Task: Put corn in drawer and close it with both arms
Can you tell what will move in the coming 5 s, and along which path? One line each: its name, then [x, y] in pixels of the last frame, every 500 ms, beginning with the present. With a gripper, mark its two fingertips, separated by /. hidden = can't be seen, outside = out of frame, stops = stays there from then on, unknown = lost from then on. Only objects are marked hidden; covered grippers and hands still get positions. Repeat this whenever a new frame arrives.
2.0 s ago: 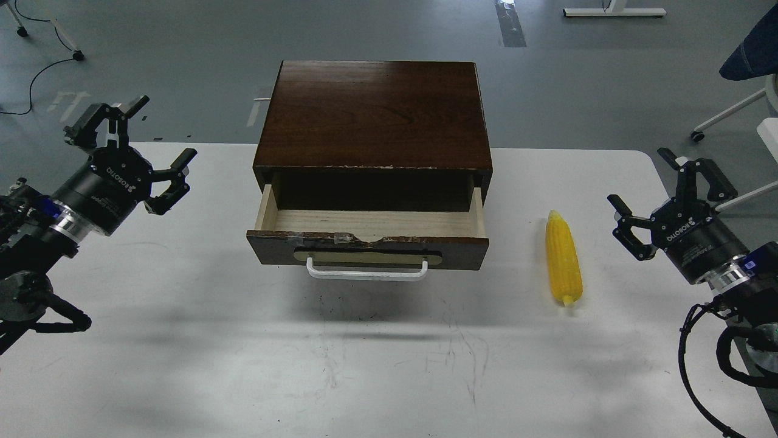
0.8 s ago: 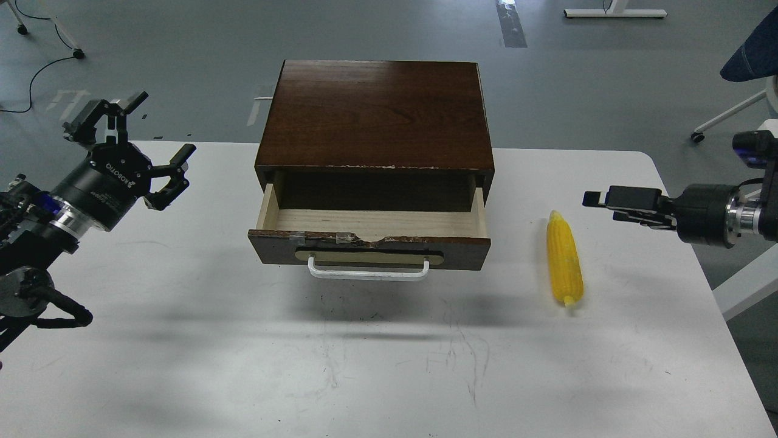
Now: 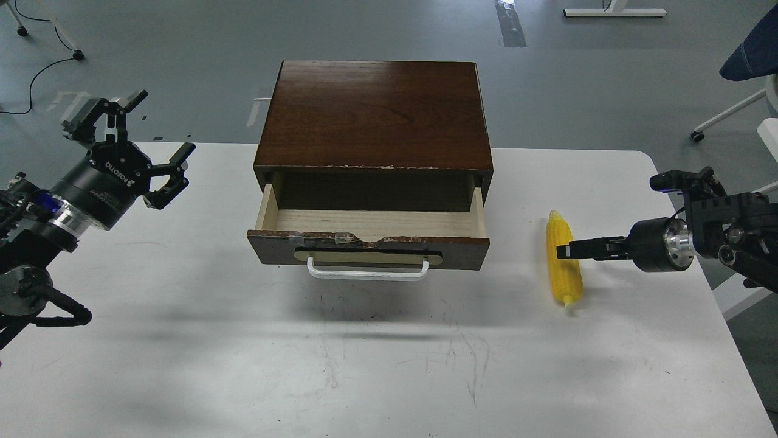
yellow corn cob: [563, 259] [563, 259] [555, 262] [544, 101] [425, 113] [370, 181] [366, 195] [385, 219] stops
robot's left gripper: [134, 87]/[184, 135] [134, 86]/[183, 134] [132, 86]/[181, 135] [131, 86]/[178, 135] [132, 80]/[180, 130] [128, 81]/[176, 131] [122, 80]/[171, 130] [121, 79]/[170, 130] [119, 68]/[167, 120] [238, 85]/[244, 126] [413, 227]/[405, 217]
robot's right gripper: [563, 253]/[598, 254] [555, 270]/[587, 269] [558, 276]/[560, 276] [557, 133]/[561, 133] [432, 134]/[436, 130] [397, 194]/[398, 186] [392, 222]/[399, 181] [376, 210]/[387, 157] [489, 10]/[509, 43] [618, 83]/[599, 131] [617, 113]/[599, 158]

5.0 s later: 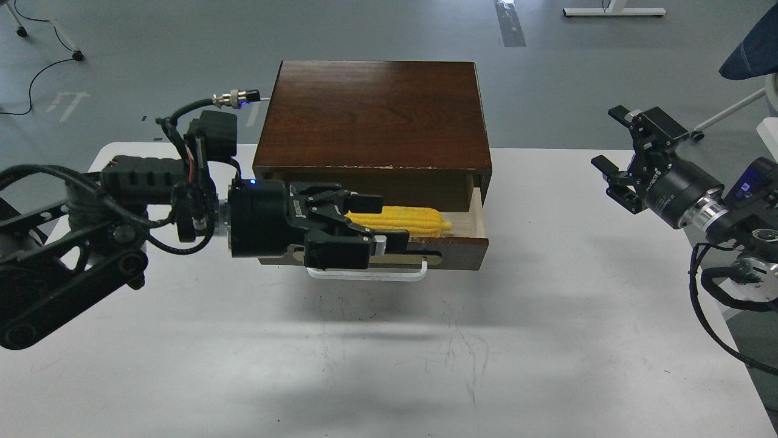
yellow corn cob: [387, 221] [387, 221] [387, 221] [387, 221] [387, 220] [385, 214] [386, 204] [387, 195] [387, 190] [387, 187] hidden
wooden drawer with white handle: [370, 224] [370, 224] [370, 224] [370, 223] [370, 223] [370, 219] [371, 212] [371, 207] [371, 203] stops
robot's left gripper: [412, 226]/[403, 215] [391, 328]/[391, 328] [365, 296]/[365, 296] [357, 290]/[357, 290] [354, 279]/[354, 279] [349, 271]/[349, 271] [343, 258]/[343, 258] [335, 246]/[335, 246] [337, 244]/[337, 244] [330, 230]/[330, 230] [329, 224]/[329, 224]
robot's right gripper: [617, 113]/[599, 158] [617, 118]/[600, 163] [617, 120]/[599, 164] [616, 122]/[599, 167] [616, 124]/[599, 169] [616, 128]/[599, 172] [615, 135]/[599, 179] stops

